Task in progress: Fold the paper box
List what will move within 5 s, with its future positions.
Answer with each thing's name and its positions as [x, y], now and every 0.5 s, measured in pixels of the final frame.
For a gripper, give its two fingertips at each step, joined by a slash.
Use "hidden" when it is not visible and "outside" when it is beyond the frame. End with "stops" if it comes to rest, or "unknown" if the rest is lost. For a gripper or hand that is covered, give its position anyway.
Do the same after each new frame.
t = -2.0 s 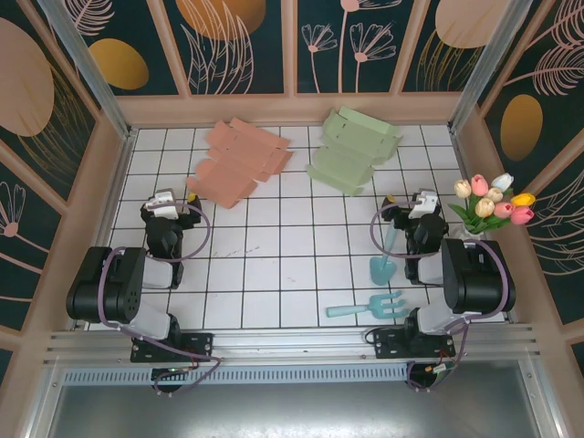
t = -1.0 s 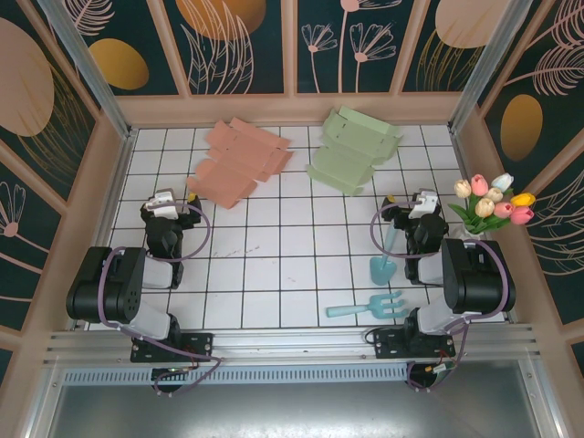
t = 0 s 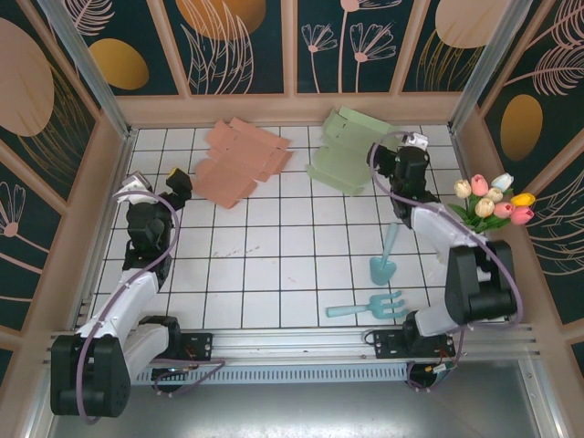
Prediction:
green paper box: [353, 151] [353, 151] [353, 151] [352, 152] [348, 158] [343, 164] [326, 140] [299, 162] [286, 194] [281, 207] [281, 203]
robot's left gripper: [150, 184]/[176, 169] [191, 190]/[215, 177] [214, 187]/[240, 177] [218, 186]/[243, 177] [218, 188]/[244, 179] [217, 188]/[242, 178] [217, 188]/[240, 179] [216, 187]/[242, 185] [226, 189]/[251, 193] [228, 198]/[235, 201] [226, 193]/[227, 193]
robot's right gripper: [379, 146]/[408, 156] [391, 131]/[409, 140] [391, 132]/[403, 137] [393, 139]/[401, 143] [397, 143]/[397, 143] [383, 144]/[383, 144] [358, 117]/[359, 117] [348, 138]/[348, 138] [331, 171]/[331, 171] [325, 179]/[325, 179] [328, 171]/[336, 162]

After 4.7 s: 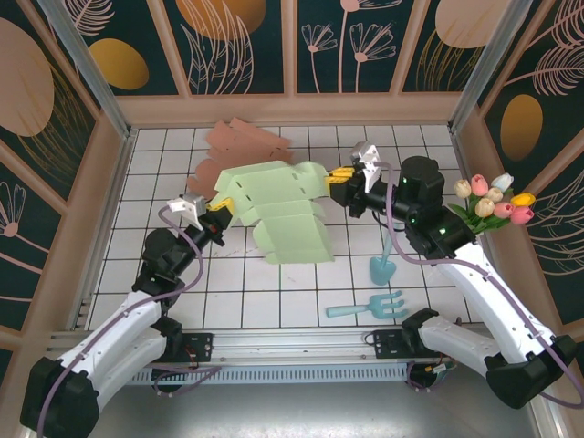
green paper box: [281, 208] [280, 200] [279, 191] [283, 205] [287, 222] [287, 224] [288, 223] [292, 219] [295, 214] [301, 214] [305, 213]
robot's left gripper: [230, 200]/[231, 200] [227, 186]/[228, 186] [235, 193]/[236, 193] [244, 206]/[245, 207] [247, 212]/[248, 212] [248, 213]/[248, 213] [248, 213]/[249, 214] [227, 199]/[234, 202] [246, 189]/[246, 189] [267, 182]/[268, 182] [288, 185]/[289, 185]
robot's right gripper: [325, 180]/[328, 176] [321, 171]/[329, 159] [301, 193]/[303, 176] [297, 181]/[297, 164] [299, 179]/[298, 165] [309, 180]/[308, 173] [308, 182]/[308, 176] [313, 180]/[313, 180] [324, 175]/[324, 175] [327, 189]/[327, 189] [335, 184]/[335, 184]

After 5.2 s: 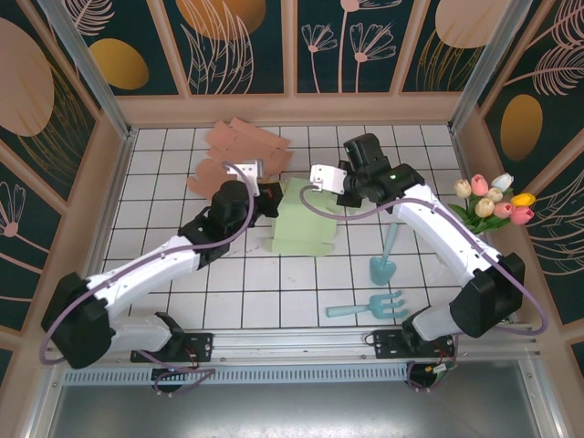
green paper box: [306, 214] [317, 211] [311, 215] [310, 217] [312, 227] [313, 237] [313, 237] [315, 236] stops
robot's left gripper: [279, 183]/[280, 183] [314, 221]/[314, 221] [281, 193]/[281, 193] [273, 202]/[274, 202] [268, 202]/[269, 202] [251, 219]/[252, 219] [258, 224]/[265, 226] [260, 227]/[267, 230] [270, 225]/[278, 229] [271, 224]/[282, 230] [274, 224]/[285, 230]
robot's right gripper: [335, 185]/[335, 185] [343, 184]/[343, 184] [342, 189]/[342, 189] [339, 194]/[339, 194] [336, 200]/[336, 200] [327, 202]/[327, 202] [322, 199]/[322, 199] stops

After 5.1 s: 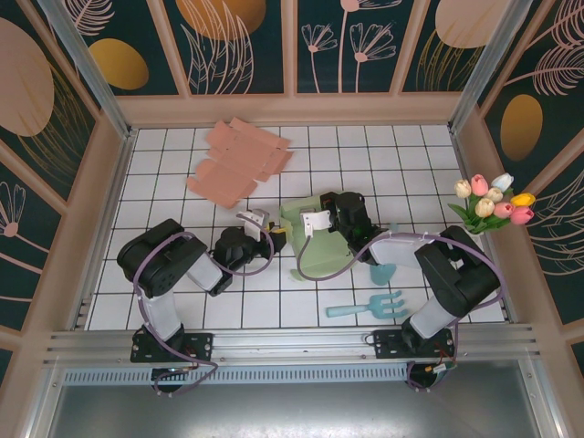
robot's left gripper: [274, 224]/[286, 230] [279, 219]/[291, 225] [281, 217]/[294, 221] [282, 212]/[290, 214] [280, 210]/[282, 210] [272, 213]/[282, 213] [275, 216]/[283, 217] [277, 215]/[279, 215] [273, 219]/[282, 219] [278, 216]/[280, 217] [277, 218]/[286, 219]

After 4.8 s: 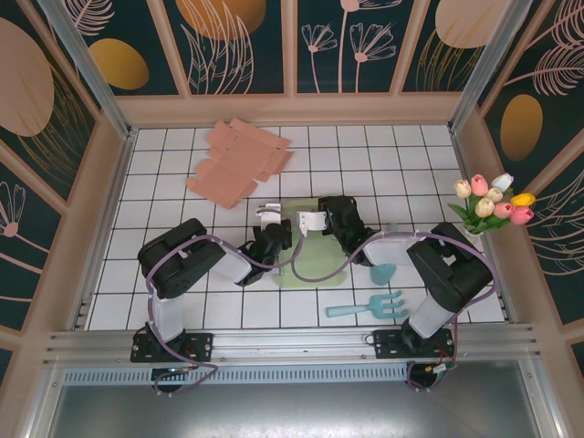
green paper box: [312, 242] [312, 242] [311, 240] [311, 237] [313, 234] [314, 233] [313, 238] [308, 240] [303, 240] [299, 239] [298, 238]
robot's left gripper: [276, 216]/[284, 217] [279, 218]/[286, 218] [274, 218]/[281, 218] [264, 211]/[279, 212] [270, 220]/[284, 221] [278, 212]/[291, 213] [262, 218]/[276, 220] [278, 222]/[291, 224] [277, 215]/[279, 216] [261, 213]/[271, 214] [261, 208]/[274, 210]

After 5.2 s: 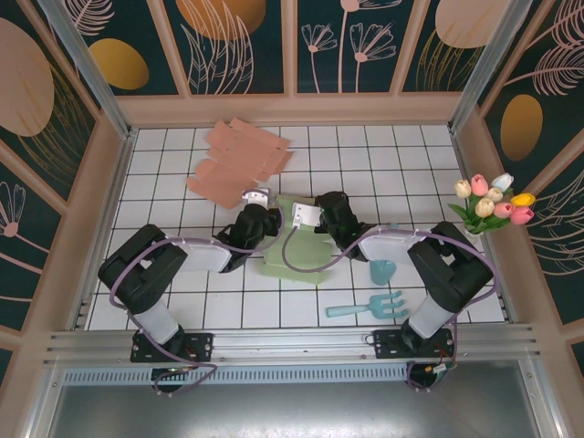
green paper box: [298, 237] [296, 235] [293, 240] [290, 239] [280, 241] [282, 243] [282, 246] [283, 247] stops
robot's left gripper: [265, 206]/[276, 208] [269, 204]/[273, 205] [265, 215]/[272, 216] [263, 213]/[264, 213] [253, 220]/[254, 220] stops
robot's right gripper: [317, 201]/[317, 201] [316, 201]/[316, 201] [314, 203]/[314, 203] [314, 206]/[316, 198] [319, 177]/[330, 171] [304, 196]/[316, 196] [294, 204]/[306, 205] [297, 213]/[308, 214] [318, 223]/[330, 224] [296, 231]/[305, 230] [297, 231]/[308, 228]

